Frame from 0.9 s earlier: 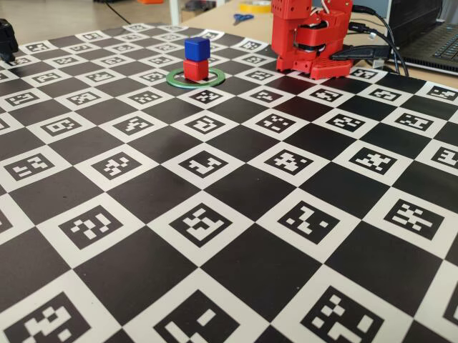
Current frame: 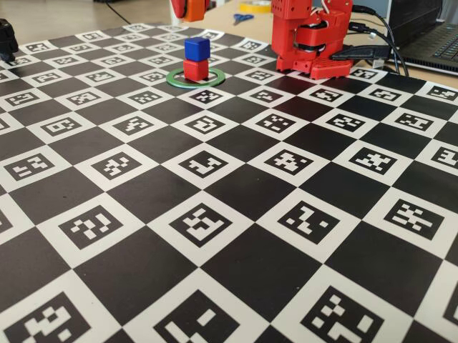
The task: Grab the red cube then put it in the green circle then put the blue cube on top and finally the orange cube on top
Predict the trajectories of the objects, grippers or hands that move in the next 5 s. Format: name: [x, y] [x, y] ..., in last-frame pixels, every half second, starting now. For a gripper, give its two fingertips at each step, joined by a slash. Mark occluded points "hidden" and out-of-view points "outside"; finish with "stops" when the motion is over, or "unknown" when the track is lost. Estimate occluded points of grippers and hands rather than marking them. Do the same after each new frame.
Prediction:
orange cube: [192, 9] [196, 22] [197, 27] [198, 28] [197, 29] stops
red robot gripper: [180, 18]/[204, 11] [185, 31]/[206, 24] [186, 36]/[207, 30] [188, 38]/[208, 31] [185, 39]/[207, 31] [169, 35]/[207, 30] [170, 32]/[211, 31] [179, 14]/[217, 17] outside outside outside

